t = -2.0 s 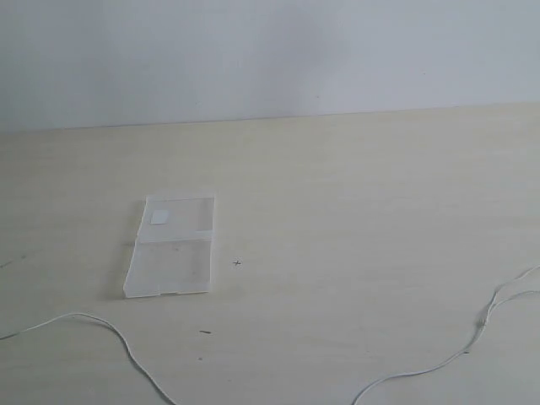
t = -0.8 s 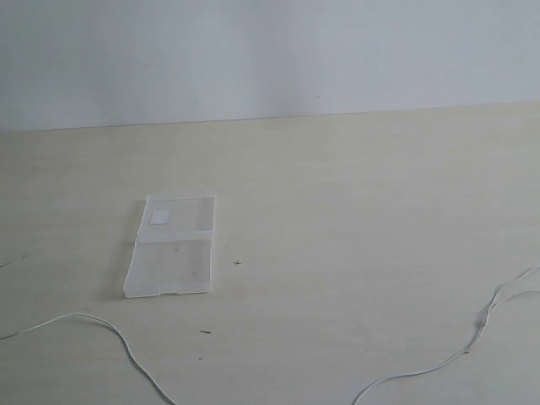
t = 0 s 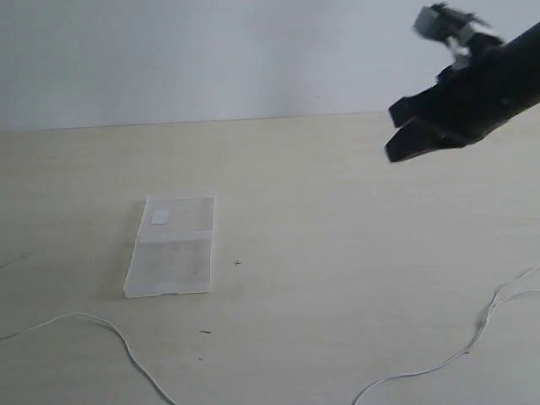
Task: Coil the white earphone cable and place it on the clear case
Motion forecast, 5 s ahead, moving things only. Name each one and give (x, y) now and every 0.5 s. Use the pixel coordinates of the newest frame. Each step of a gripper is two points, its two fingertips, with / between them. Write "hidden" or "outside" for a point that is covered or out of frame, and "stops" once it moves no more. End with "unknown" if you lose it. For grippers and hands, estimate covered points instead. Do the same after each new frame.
white earphone cable: (304, 350) (304, 350) (304, 350) (304, 350) (304, 349) (304, 348) (275, 244) (254, 191) (238, 172) (231, 165) (230, 167)
robot's right gripper: (387, 156)/(388, 156) (297, 270)/(297, 269) (260, 363)/(261, 358) outside outside outside (144, 103)/(145, 102) outside stops

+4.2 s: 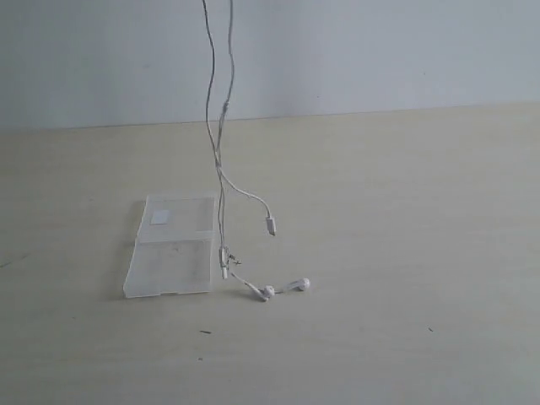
white earphone cable: (231, 165) (231, 166) (230, 168) (230, 169) (234, 171) (238, 173) (251, 173) (226, 139) (160, 89) (105, 152) (91, 148)
robot's left gripper: outside outside outside (102, 107)/(109, 114) (183, 107)/(203, 129) (246, 110)/(273, 131) (256, 121)/(257, 121) (204, 55)/(206, 55) outside outside outside
robot's right gripper: outside outside outside outside outside outside outside outside outside (239, 315)/(248, 301) (188, 300)/(236, 243)

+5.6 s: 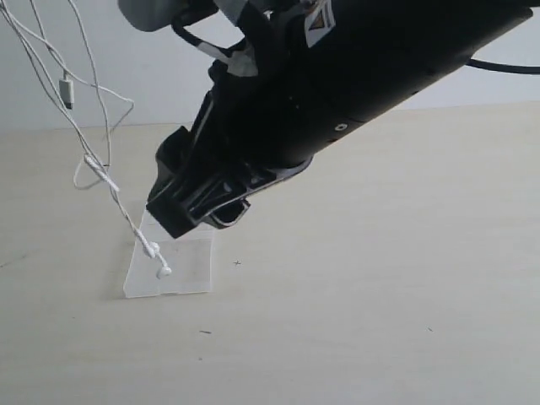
white earphone cable: (89, 139) (78, 143) (103, 147) (66, 141) (84, 154) (89, 156) (77, 156) (85, 155) (111, 145) (161, 131) (167, 133)
robot's left gripper: outside outside outside outside outside outside outside outside outside (7, 101)/(9, 101) (66, 153)/(67, 153)
robot's right gripper: (158, 213)/(213, 162) (61, 187)/(139, 119) (69, 173)/(142, 117) (35, 176)/(111, 124) outside/(58, 111) (2, 140)/(55, 114) (4, 133)/(51, 112) (10, 124)/(32, 115) (82, 124)/(87, 122) (148, 102)/(152, 99) (159, 95)/(163, 92)

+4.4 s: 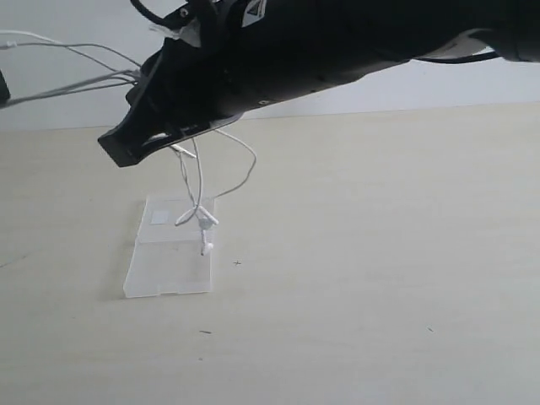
white earphone cable: (160, 131) (167, 133) (173, 135) (142, 131) (121, 122) (136, 134) (152, 146) (153, 173) (154, 212) (170, 235) (178, 235)
robot's left gripper: outside/(0, 87) (60, 149)/(62, 148) (89, 160)/(91, 160) (86, 158)/(88, 157) (81, 170)/(105, 164) (58, 134)/(94, 128) (20, 98)/(40, 94) outside outside outside outside
robot's right gripper: (145, 103)/(149, 100) (159, 95)/(162, 92) (137, 58)/(142, 54) (78, 38)/(82, 35) (65, 24)/(69, 21) outside (133, 80)/(137, 78) (128, 120)/(132, 118) (135, 178)/(139, 177) (169, 190)/(172, 190) (182, 196)/(185, 196)

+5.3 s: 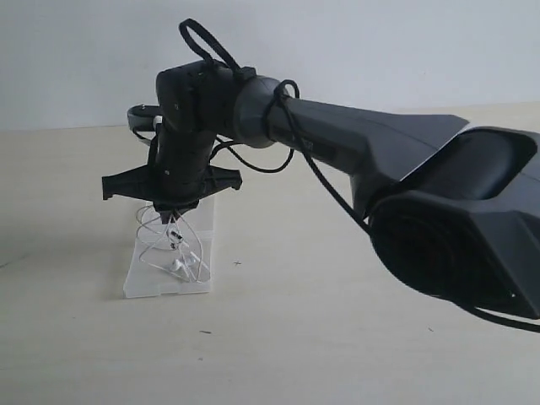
white earphone cable: (173, 240) (177, 246) (165, 225) (172, 222) stops
robot's right gripper: (167, 217)/(170, 217) (153, 235)/(194, 231) (116, 190)/(162, 192) (125, 158)/(172, 161) (250, 105)/(250, 105) (402, 52)/(402, 52) outside outside outside outside outside

